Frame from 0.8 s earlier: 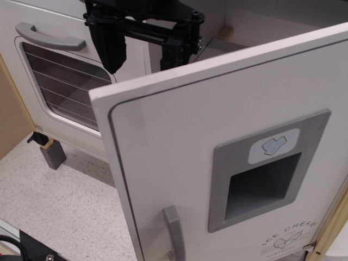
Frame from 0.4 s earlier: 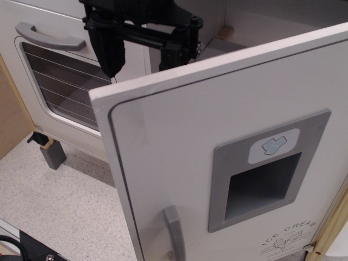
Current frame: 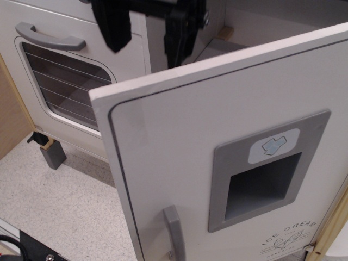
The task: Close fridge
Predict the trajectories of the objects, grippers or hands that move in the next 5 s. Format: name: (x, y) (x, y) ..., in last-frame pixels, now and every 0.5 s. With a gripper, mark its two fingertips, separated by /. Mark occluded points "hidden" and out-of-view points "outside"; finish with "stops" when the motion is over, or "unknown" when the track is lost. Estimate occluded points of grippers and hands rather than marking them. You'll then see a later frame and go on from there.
white toy fridge door: (231, 158) (231, 158) (231, 158) (227, 147) (223, 129) (223, 128) (223, 126) (223, 126) (227, 118) (233, 110) (243, 104)
black robot gripper: (116, 53)/(173, 71) (116, 49)/(172, 75) (115, 45)/(172, 79) (120, 43)/(176, 77) (122, 15)/(181, 44) (111, 44)/(170, 77) (101, 74)/(159, 110) (114, 106)/(172, 134) (132, 99)/(189, 115) (151, 87)/(205, 95) (168, 69)/(220, 73)

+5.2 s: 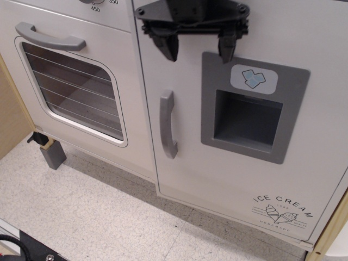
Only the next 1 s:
black robot gripper: (174, 61)/(226, 63) (183, 59)/(234, 60) (163, 53)/(216, 56)

